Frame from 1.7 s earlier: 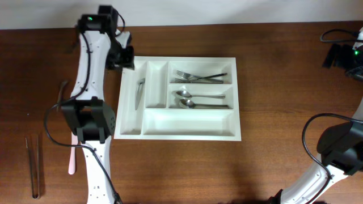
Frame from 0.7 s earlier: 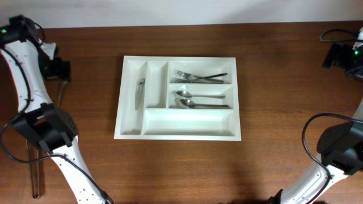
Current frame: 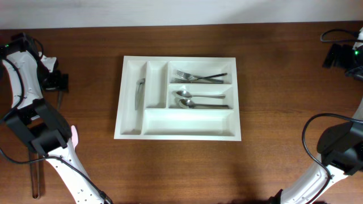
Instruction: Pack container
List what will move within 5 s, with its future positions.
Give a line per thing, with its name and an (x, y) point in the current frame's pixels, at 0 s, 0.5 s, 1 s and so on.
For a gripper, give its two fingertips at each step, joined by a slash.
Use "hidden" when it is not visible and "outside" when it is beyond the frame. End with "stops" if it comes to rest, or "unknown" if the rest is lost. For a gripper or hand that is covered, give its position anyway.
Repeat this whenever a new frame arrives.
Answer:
small metal teaspoon: (61, 93) (61, 93) (61, 93) (61, 93) (62, 94) (63, 94) (63, 92) (62, 88) (60, 84) (105, 76) (134, 75)
left gripper: (67, 92)/(47, 91) (69, 93)/(49, 93) (72, 94)/(51, 94) (74, 95)/(54, 95) (71, 95)/(57, 95) (68, 95)/(60, 95) (66, 93)/(61, 93) (64, 89)/(60, 89) (62, 86)/(58, 86) (107, 77)/(103, 77) (136, 75)/(132, 75)

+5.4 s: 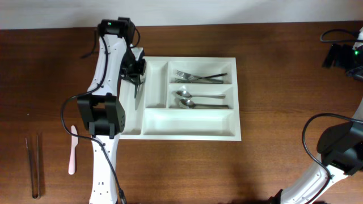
small metal teaspoon: (137, 83) (137, 90) stops
left gripper: (140, 83)/(136, 83) (140, 87)/(133, 87) (134, 78)/(120, 78) (109, 63)/(87, 64) (97, 105)/(74, 106) (102, 139)/(81, 140) (91, 134)/(71, 139) (62, 146)/(44, 156) (67, 139)/(46, 145) (79, 140)/(57, 140) (76, 141)/(54, 142)

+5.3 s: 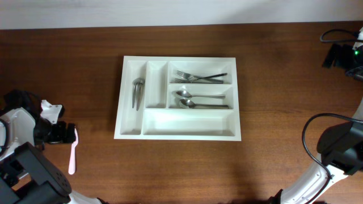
left gripper: (74, 142)/(52, 143) (63, 148)/(42, 150) (51, 153)/(31, 158) (45, 157)/(25, 163) (46, 160)/(26, 165) (47, 163)/(27, 168) (48, 165)/(28, 169) (49, 164)/(29, 169) stops

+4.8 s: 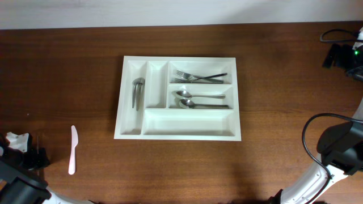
long metal tongs: (33, 167) (33, 167) (33, 167) (33, 167) (33, 167) (33, 167) (33, 167) (43, 147) (61, 110) (84, 80) (143, 97)
left gripper: (49, 164)/(29, 169) (50, 162)/(30, 168) (50, 162)/(30, 168) (49, 162)/(30, 168) (45, 163)/(31, 167) (40, 164)/(33, 167) (39, 165)/(33, 167) (48, 147)/(43, 148) (65, 115)/(60, 114) (86, 89)/(81, 87) (137, 106)/(134, 103)

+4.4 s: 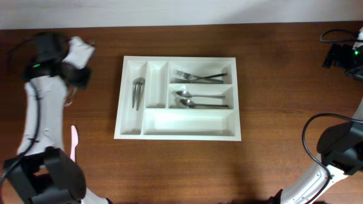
long metal tongs: (76, 78) (135, 94) (184, 109) (183, 116) (185, 119) (187, 125) stops
left gripper: (79, 87)/(74, 85) (130, 104)/(127, 101) (171, 119)/(170, 115) (171, 123)/(170, 119) (174, 126)/(172, 121) (175, 129)/(173, 122) (177, 131)/(173, 120) (181, 95)/(172, 83) (140, 100)/(125, 93) (98, 105)/(78, 104) (93, 133)/(70, 135)

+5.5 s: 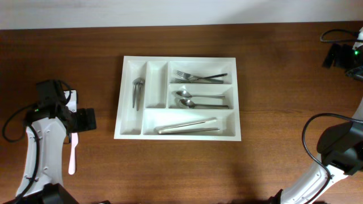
pink plastic knife: (73, 150) (73, 150) (73, 150) (73, 150) (73, 150) (73, 150) (73, 150) (74, 150) (74, 149) (74, 141) (73, 134)
left gripper: (95, 129)/(73, 131) (92, 139)/(70, 142) (92, 145)/(70, 147) (90, 151)/(68, 152) (90, 151)/(68, 153) (90, 151)/(69, 153) (90, 151)/(69, 152) (84, 150)/(71, 152) (78, 150)/(72, 150) (77, 143)/(72, 143) (76, 135)/(71, 136)

